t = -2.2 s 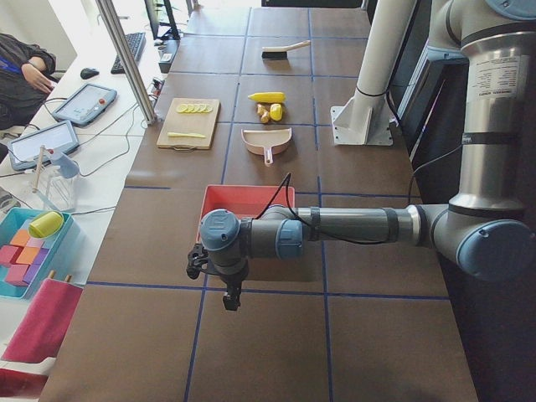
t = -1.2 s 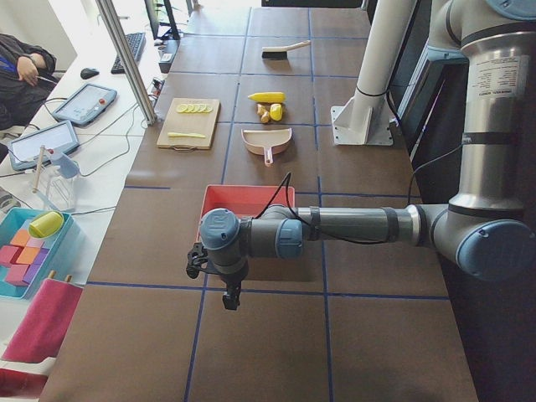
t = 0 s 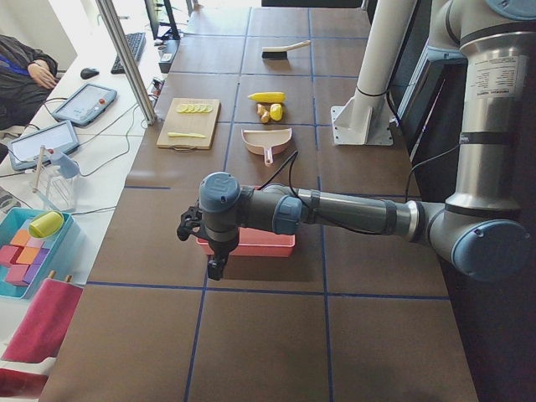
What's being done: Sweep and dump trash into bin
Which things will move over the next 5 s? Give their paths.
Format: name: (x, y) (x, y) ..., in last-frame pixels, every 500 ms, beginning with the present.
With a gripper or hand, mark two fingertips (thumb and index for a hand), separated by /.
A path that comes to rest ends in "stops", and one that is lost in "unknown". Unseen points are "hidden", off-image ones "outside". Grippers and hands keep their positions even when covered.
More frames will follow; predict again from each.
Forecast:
robot's left gripper: (220, 274)/(232, 246) (210, 239)/(227, 215) (215, 213)/(235, 193) (223, 206)/(242, 187) (226, 202)/(245, 184) (225, 202)/(245, 184) (225, 202)/(244, 184) (225, 202)/(244, 184) (225, 202)/(244, 184) (227, 193)/(247, 176) (235, 164)/(256, 152)
robot's right gripper: (266, 4)/outside (263, 3)/outside (265, 4)/outside (275, 15)/(276, 8) (285, 27)/(285, 20) (289, 43)/(290, 36) (294, 52)/(294, 44) stops

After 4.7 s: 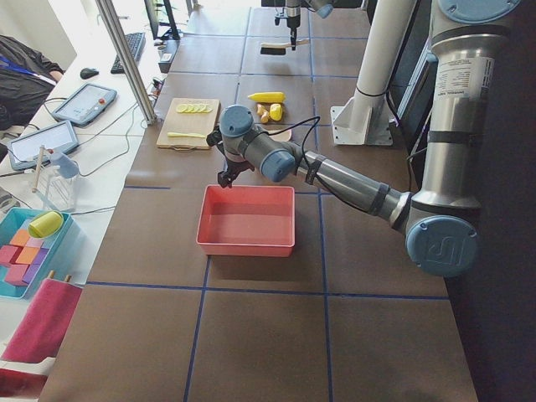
beige hand brush with black bristles: (281, 47) (277, 47) (274, 48) (271, 50) (271, 51) (271, 52) (272, 53) (272, 55) (273, 56) (275, 61) (277, 67)
robot's left gripper: (231, 184)/(252, 169) (240, 152)/(262, 143) (253, 145)/(275, 141) (256, 155)/(277, 153) (261, 156)/(281, 155) (264, 160)/(284, 158) (269, 163)/(279, 162) (267, 161)/(274, 161) (263, 155)/(270, 155) (266, 153)/(273, 153) (269, 156)/(276, 156)
robot's right gripper: (295, 50)/(296, 48) (292, 50)/(293, 48) (288, 51)/(288, 49) (288, 53)/(288, 50) (288, 53)/(288, 51) (288, 55)/(288, 53) (288, 55)/(288, 53) (289, 57)/(289, 54) (290, 59)/(290, 56) (293, 63)/(293, 61) (295, 69)/(295, 67)

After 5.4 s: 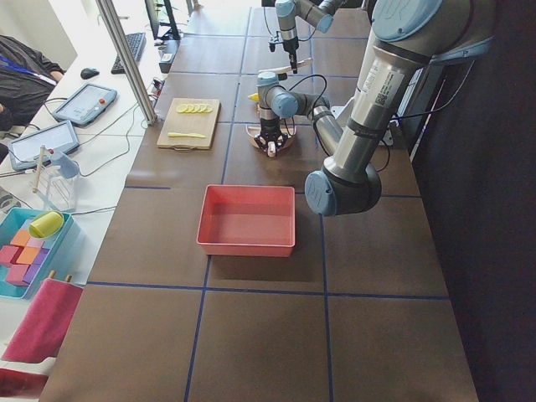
beige hand brush with black bristles: (279, 72) (279, 81) (280, 90) (279, 99) (279, 108) (278, 114) (277, 112) (277, 111) (274, 103) (269, 90) (263, 77)
beige dustpan: (271, 137) (271, 137) (271, 136) (272, 136) (272, 136) (273, 135) (273, 134) (274, 134) (273, 130) (270, 124) (262, 117)
yellow toy corn cob: (267, 97) (267, 100) (267, 103) (267, 108) (267, 117) (267, 123) (268, 123) (268, 123) (268, 120) (265, 114) (257, 107)
tan toy ginger root: (263, 113) (263, 114) (262, 115) (262, 119) (262, 126) (261, 130) (261, 129) (260, 128) (259, 125) (256, 119) (248, 112)
robot's left gripper: (269, 156)/(276, 156) (269, 155)/(276, 155) (270, 154)/(276, 154) (271, 155)/(278, 154) (271, 155)/(278, 155) (274, 154)/(280, 154) (274, 154)/(281, 153) (274, 153)/(281, 153) (273, 151)/(280, 150) (273, 147)/(280, 147) (266, 140)/(273, 139)
robot's right gripper: (297, 73)/(297, 70) (299, 81)/(299, 78) (300, 94)/(299, 91) (300, 102)/(299, 99) (301, 109)/(300, 106) (300, 118)/(300, 114) (302, 119)/(300, 115) (300, 114)/(299, 110) (297, 108)/(296, 105) (289, 91)/(288, 88) (282, 73)/(281, 71)

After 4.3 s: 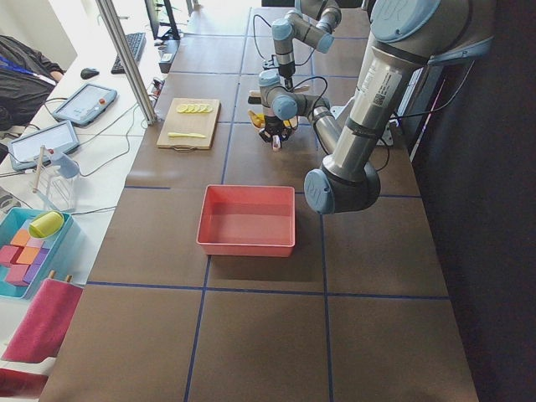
beige hand brush with black bristles: (271, 95) (266, 83) (260, 70) (256, 62) (253, 59) (250, 55) (251, 44) (252, 33) (253, 26) stops
beige dustpan: (273, 126) (265, 120) (258, 114) (247, 117) (233, 131) (219, 144) (218, 167) (217, 189) (216, 212) (215, 230) (222, 236)
yellow toy corn cob: (268, 116) (260, 110) (252, 103) (241, 106) (226, 118) (212, 130) (211, 151) (210, 172) (210, 195) (212, 210) (222, 207)
yellow oval toy potato: (283, 123) hidden hidden hidden hidden (229, 142) (229, 164) (229, 186) (228, 209) (229, 223) (246, 217)
tan toy ginger root: (259, 121) (251, 115) (243, 109) (232, 112) (218, 125) (204, 139) (203, 161) (202, 184) (200, 206) (201, 220) (216, 224)
robot's left gripper: (274, 148)/(281, 148) (269, 144)/(276, 143) (262, 136)/(269, 135) (258, 136)/(266, 134) (246, 148)/(254, 145) (245, 172)/(253, 167) (249, 196)/(258, 192) (249, 219)/(258, 215) (245, 244)/(255, 240) (244, 262)/(254, 258) (250, 269)/(260, 266)
robot's right gripper: (293, 100)/(293, 97) (284, 79)/(283, 76) (279, 70)/(279, 67) (276, 66)/(276, 63) (273, 62)/(272, 60) (270, 59)/(270, 56) (271, 43)/(270, 41) (272, 32)/(271, 29) (272, 29)/(271, 26) stops

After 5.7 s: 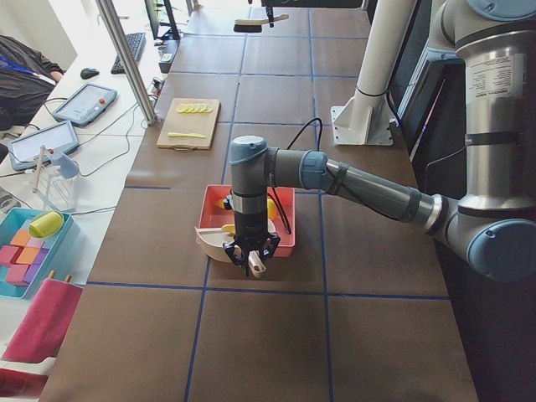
beige hand brush with black bristles: (255, 25) (256, 25) (257, 25) (258, 25) (260, 26) (261, 26) (264, 33) (267, 40) (270, 44) (272, 46) (274, 48)
beige dustpan: (232, 244) (229, 241) (226, 238) (223, 230) (219, 217) (216, 204) (225, 177) (234, 150) (239, 137) (242, 136) (244, 134)
tan toy ginger root: (237, 229) (243, 228) (248, 226) stops
reacher stick with green handle: hidden hidden (27, 39) (28, 42) (30, 48) (32, 55) (33, 62) (33, 69) (29, 71) (21, 68) (12, 65)
robot's left gripper: (246, 277)/(257, 275) (238, 268)/(249, 267) (229, 262)/(240, 262) (222, 254)/(234, 254) (217, 247)/(229, 248) (213, 212)/(224, 212) (226, 182)/(235, 181) (241, 165)/(250, 163) (247, 158)/(255, 156) (250, 155)/(258, 154) (252, 155)/(260, 153)
robot's right gripper: (274, 27)/(273, 25) (274, 27)/(274, 25) (275, 27)/(274, 25) (275, 28)/(275, 25) (277, 27)/(276, 25) (280, 28)/(280, 25) (284, 34)/(283, 31) (283, 42)/(283, 40) (286, 48)/(286, 46) (290, 49)/(290, 47) (290, 51)/(290, 46)

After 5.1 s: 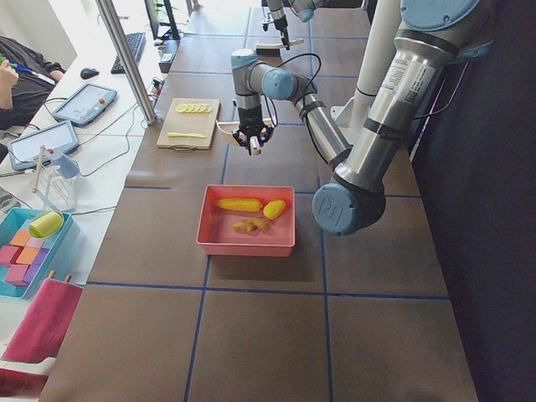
beige dustpan: (245, 134) (252, 133) (260, 132) (263, 134) (264, 136) stops
reacher stick with green handle: (10, 64) (26, 66) (42, 68) (45, 69) (44, 69) (43, 69) (42, 69) (41, 71) (43, 73) (47, 76) (51, 78)
person's right hand: (8, 62)/(17, 75) (16, 67)/(24, 78) (25, 72)/(30, 81) (29, 73)/(34, 82) (28, 75)/(33, 83) (27, 77)/(31, 85) (25, 79)/(29, 86) (20, 86)/(24, 92) (23, 92)/(27, 98) (29, 97)/(32, 104) (33, 103)/(37, 110)
robot's left gripper: (252, 154)/(260, 152) (251, 149)/(259, 148) (262, 153)/(269, 152) (260, 157)/(267, 157) (261, 156)/(268, 156) (259, 156)/(271, 156) (255, 158)/(276, 158) (253, 151)/(274, 151) (244, 150)/(265, 147) (223, 167)/(239, 155) (203, 211)/(215, 191)
robot's right gripper: (289, 51)/(289, 45) (284, 46)/(284, 39) (275, 34)/(276, 27) (271, 28)/(273, 21) (271, 28)/(272, 21) (271, 28)/(272, 21) (270, 28)/(272, 21) (270, 27)/(272, 21) (268, 25)/(270, 19) (265, 24)/(266, 17) (259, 24)/(261, 17)

